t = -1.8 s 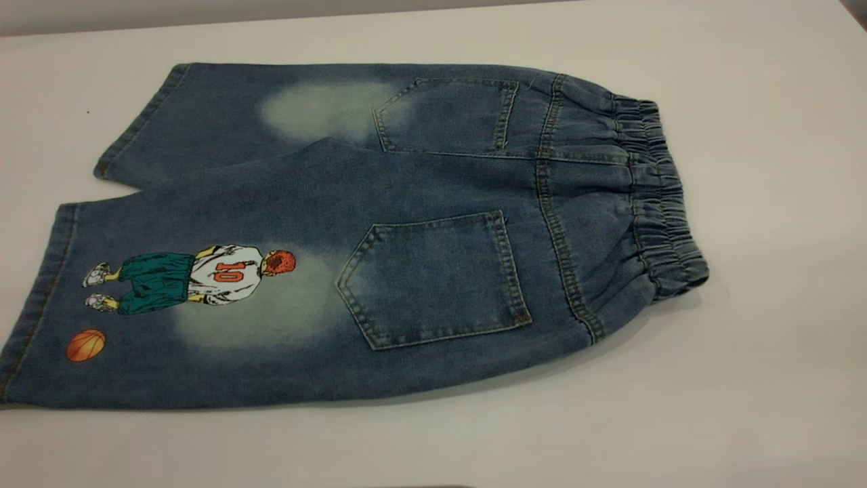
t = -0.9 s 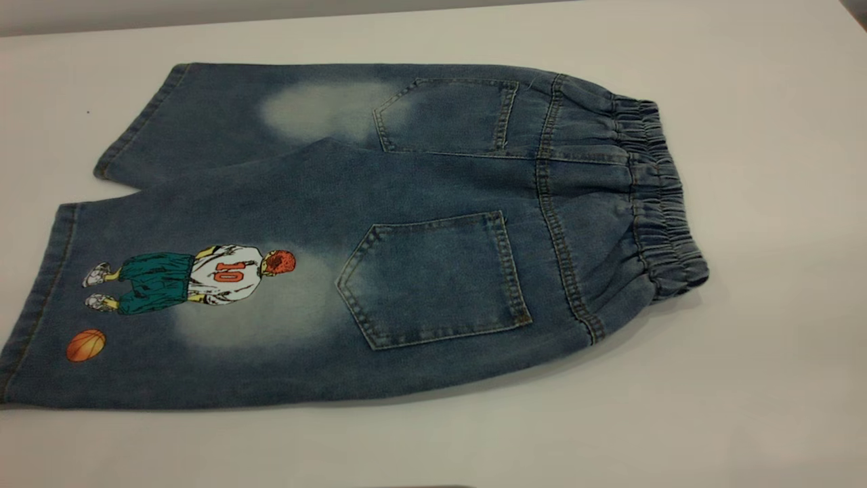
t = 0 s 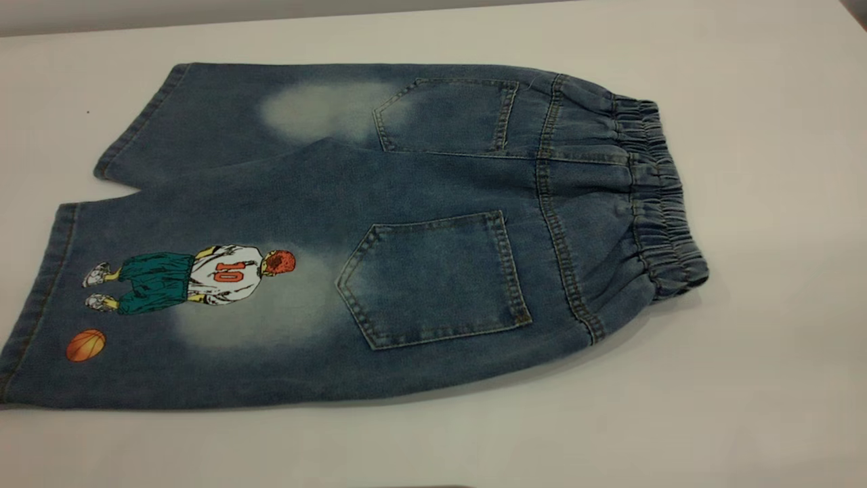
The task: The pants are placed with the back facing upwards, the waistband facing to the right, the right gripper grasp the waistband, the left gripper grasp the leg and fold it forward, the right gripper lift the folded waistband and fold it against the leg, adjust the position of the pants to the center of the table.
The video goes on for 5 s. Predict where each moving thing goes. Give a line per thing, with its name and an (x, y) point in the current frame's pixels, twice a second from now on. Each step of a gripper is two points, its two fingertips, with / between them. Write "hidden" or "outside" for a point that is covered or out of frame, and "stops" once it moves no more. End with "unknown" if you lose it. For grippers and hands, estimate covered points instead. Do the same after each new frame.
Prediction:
robot's left gripper: outside outside outside (28, 121)/(83, 118) (99, 159)/(151, 158) (139, 154)/(190, 158) (128, 158)/(178, 168) (25, 249)/(73, 277) (17, 348)/(54, 382) (56, 349)/(69, 393) (58, 392)/(67, 444)
robot's right gripper: outside outside (828, 128)/outside (658, 205)/(709, 264) (632, 276)/(678, 326) (613, 249)/(654, 297) (619, 266)/(636, 289) (636, 251)/(639, 255) (665, 216)/(667, 220) stops

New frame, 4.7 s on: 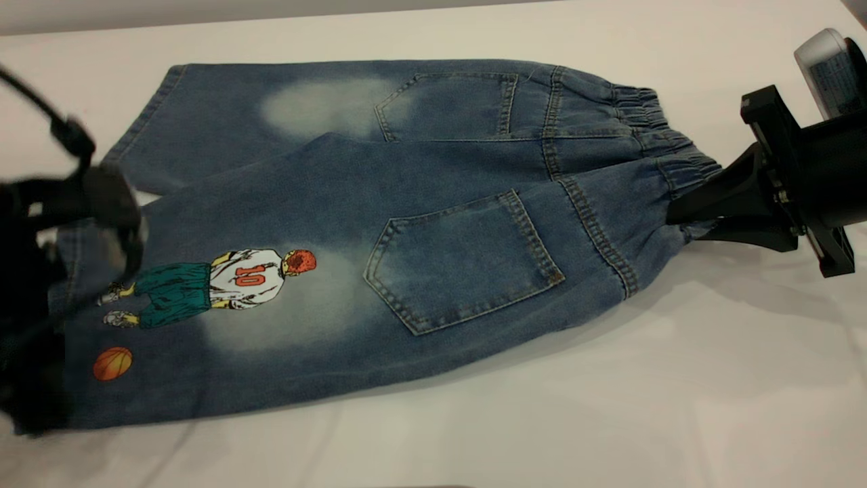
blue denim pants: (358, 236) (360, 233) (362, 230) (370, 209) (385, 165) (384, 139) (406, 126) (415, 118) (416, 106) (416, 108) (413, 117)
robot's left gripper: (55, 368)/(65, 414) (62, 390)/(70, 443) (82, 390)/(85, 403) (76, 286)/(77, 288) (89, 74)/(91, 76) (121, 23)/(123, 24) (170, 52)/(172, 53) (174, 59)/(177, 60) (173, 59)/(179, 61) (155, 46)/(188, 48) (162, 77)/(199, 78)
robot's right gripper: (665, 215)/(667, 219) (665, 214)/(667, 219) (664, 212)/(667, 218) (642, 199)/(644, 206) (642, 150)/(643, 159) (639, 51)/(639, 60) (666, 74)/(666, 81) (673, 83)/(674, 91) (671, 38)/(672, 48) (633, 28)/(640, 66) (597, 26)/(616, 89)

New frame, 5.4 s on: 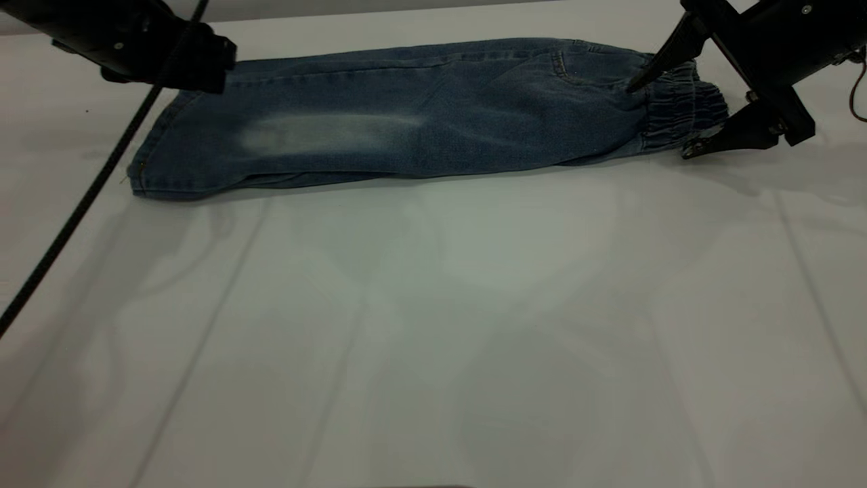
blue denim pants: (413, 117) (413, 115) (413, 112) (396, 111) (381, 112) (393, 131) (419, 143) (427, 160) (430, 165) (414, 169) (396, 182)
robot's left gripper: (187, 76)/(222, 80) (189, 75)/(224, 80) (190, 87)/(225, 91) (202, 102)/(236, 110) (315, 86)/(347, 99) (423, 156)/(454, 175) (388, 136)/(419, 152) (426, 203)/(458, 221) (382, 105)/(416, 119) outside outside
robot's right gripper: (624, 104)/(659, 154) (625, 102)/(654, 151) (652, 104)/(665, 128) (641, 102)/(645, 109) outside outside outside outside outside outside (316, 130)/(328, 131)

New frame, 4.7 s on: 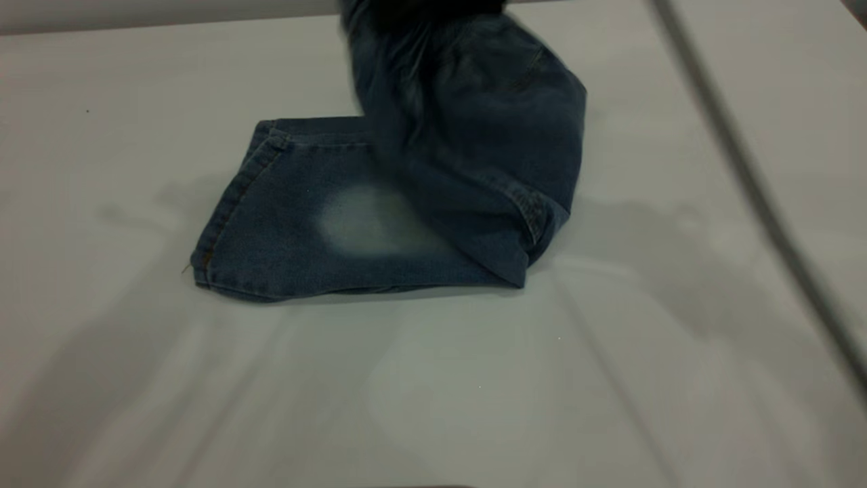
blue denim pants: (406, 169) (390, 189) (383, 198) stops
robot's right gripper: (368, 22)/(376, 26) (296, 135)/(323, 137) (173, 120)/(246, 132) (294, 158)/(361, 158) (329, 221)/(390, 220) (380, 249)/(441, 236) (381, 221)/(436, 205) outside outside outside outside

